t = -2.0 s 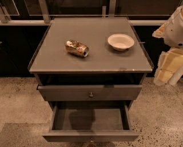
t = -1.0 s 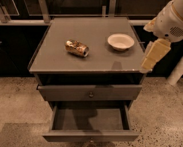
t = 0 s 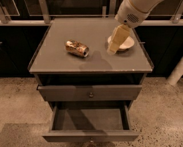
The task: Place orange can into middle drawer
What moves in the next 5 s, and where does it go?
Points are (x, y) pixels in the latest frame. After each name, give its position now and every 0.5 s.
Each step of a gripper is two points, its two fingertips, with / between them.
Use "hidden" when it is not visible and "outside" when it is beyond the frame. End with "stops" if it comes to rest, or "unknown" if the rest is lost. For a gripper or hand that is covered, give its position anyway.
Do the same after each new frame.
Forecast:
orange can: (77, 48) (77, 48) (77, 48) (77, 48) (77, 48) (77, 48) (77, 48) (75, 51) (73, 51) (76, 50) (80, 51)
robot gripper: (110, 53)/(111, 47) (107, 54)/(108, 48) (99, 56)/(100, 49) (89, 57)/(90, 50) (83, 59)/(84, 51) (78, 61)/(79, 51) (74, 60)/(75, 49) (74, 58)/(76, 48) (75, 56)/(76, 47) (77, 55)/(78, 47) (81, 57)/(83, 49)

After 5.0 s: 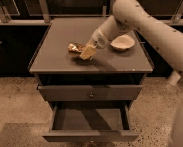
orange can: (80, 51) (88, 55) (96, 59) (103, 66) (111, 82) (117, 90) (122, 98) (123, 104) (123, 115) (122, 118) (122, 117)
robot gripper: (81, 57)/(83, 49) (89, 62)/(91, 52) (96, 66)/(100, 56) (104, 74)/(107, 64) (110, 90)/(115, 80) (115, 98)/(120, 89) (119, 106)/(126, 98) (119, 111)/(126, 104) (118, 119)/(125, 114) (117, 123)/(124, 118) (117, 121)/(124, 117)

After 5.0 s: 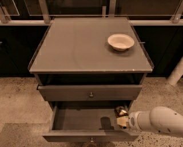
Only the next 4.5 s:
orange can: (122, 117) (118, 115) (114, 115) (111, 116) (109, 117) (108, 118) (108, 119) (108, 121) (108, 121) (105, 122)
robot gripper: (117, 121)/(124, 117) (113, 119)/(120, 114) (109, 118)/(116, 114) (105, 119)/(112, 116) (103, 120)/(110, 116) (103, 121)/(110, 117) (103, 121)/(109, 118) (103, 122)/(109, 119) (103, 122)/(109, 119) (100, 122)/(108, 119)

